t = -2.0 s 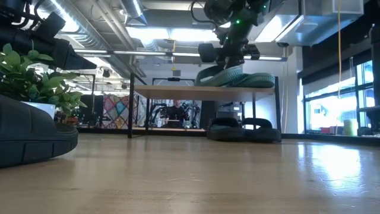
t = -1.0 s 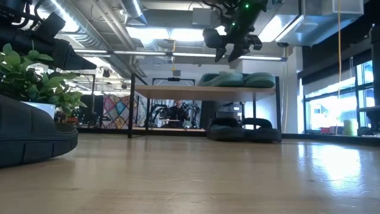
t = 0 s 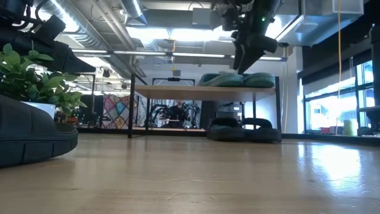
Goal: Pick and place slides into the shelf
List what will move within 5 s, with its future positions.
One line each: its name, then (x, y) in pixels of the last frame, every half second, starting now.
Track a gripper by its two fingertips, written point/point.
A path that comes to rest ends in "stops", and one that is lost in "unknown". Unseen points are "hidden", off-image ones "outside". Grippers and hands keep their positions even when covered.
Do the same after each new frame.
mint green slide: (220, 80) (219, 80) (217, 79) (216, 79) (214, 79) (214, 79) (214, 78) (214, 76) stops
robot's right gripper: (239, 74)/(235, 70) (236, 86)/(231, 81) (229, 83)/(227, 81) (227, 82)/(226, 80) (222, 80)/(222, 78) (221, 80)/(221, 78) (220, 78)/(220, 77) (217, 71)/(217, 71) (217, 65)/(217, 65) (217, 65)/(217, 65) (221, 43)/(221, 44)

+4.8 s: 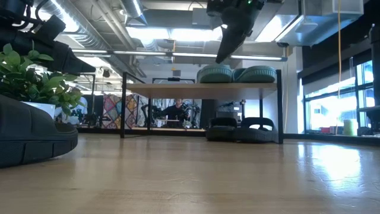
mint green slide: (255, 74) (255, 74) (254, 75) (251, 76) (248, 77) (242, 79) stops
robot's right gripper: (217, 62)/(218, 62) (258, 54)/(257, 55) (298, 108)/(295, 106) (280, 110)/(278, 107) (276, 109)/(275, 106) (263, 108)/(262, 105) (263, 105)/(263, 102) (265, 118)/(263, 117) (267, 132)/(267, 130) (262, 131)/(262, 128) (243, 112)/(243, 110)

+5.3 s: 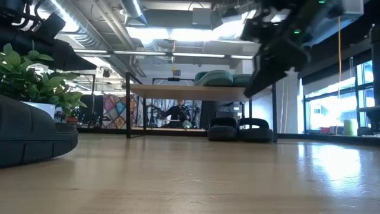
robot's left gripper: (96, 68)/(96, 68) (101, 33)/(101, 33) outside outside outside outside outside (75, 14)/(44, 14) outside outside outside
robot's right gripper: (244, 97)/(243, 95) (266, 88)/(264, 88) (277, 85)/(274, 85) (279, 91)/(276, 91) (279, 92)/(277, 92) (281, 97)/(279, 99) (289, 113)/(287, 113) stops

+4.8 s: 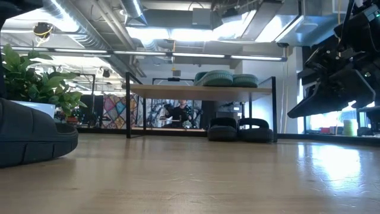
black slide: (27, 134) (26, 133) (41, 112) (82, 66) (152, 45) (167, 62) (174, 100) (179, 115) (185, 124) (188, 129) (190, 122)
robot's left gripper: outside outside (24, 93)/(17, 96) (105, 79)/(104, 79) (164, 46)/(164, 46) (172, 67)/(172, 67) (184, 97)/(184, 97) (190, 110)/(190, 111) (193, 113)/(193, 115) (194, 112)/(193, 115) (191, 95)/(190, 106)

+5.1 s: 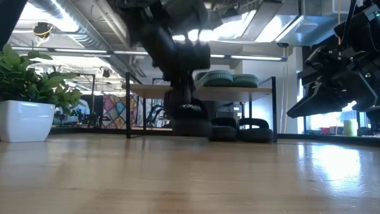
black slide: (190, 119) (195, 102) (192, 128) stops
robot's left gripper: (193, 89)/(193, 100) (195, 75)/(196, 85) (195, 75)/(196, 85) (154, 105)/(154, 113) (158, 120)/(161, 126) (160, 124)/(163, 130) (160, 124)/(163, 130) (162, 123)/(166, 129) (150, 115)/(152, 122) (182, 94)/(187, 96) (203, 110)/(209, 111)
robot's right gripper: (290, 115)/(287, 114) (290, 115)/(287, 114) (290, 115)/(287, 114) (286, 108)/(284, 108) (276, 90)/(273, 92) (243, 120)/(243, 119) (217, 137)/(218, 135) (210, 132)/(211, 130) (211, 133)/(211, 132) (248, 107)/(245, 108) (287, 94)/(282, 95)

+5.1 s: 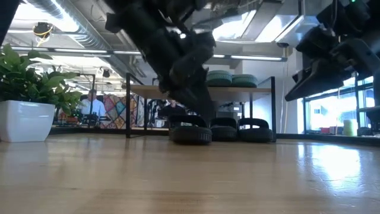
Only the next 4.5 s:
robot's left gripper: (203, 116)/(209, 117) (201, 131)/(207, 133) (201, 131)/(207, 133) (196, 133)/(201, 136) (188, 134)/(192, 137) (187, 133)/(189, 135) (185, 132)/(187, 134) (187, 130)/(188, 132) (174, 93)/(174, 93) (150, 47)/(147, 42)
robot's right gripper: (290, 97)/(285, 98) (291, 103)/(287, 104) (292, 103)/(287, 104) stops

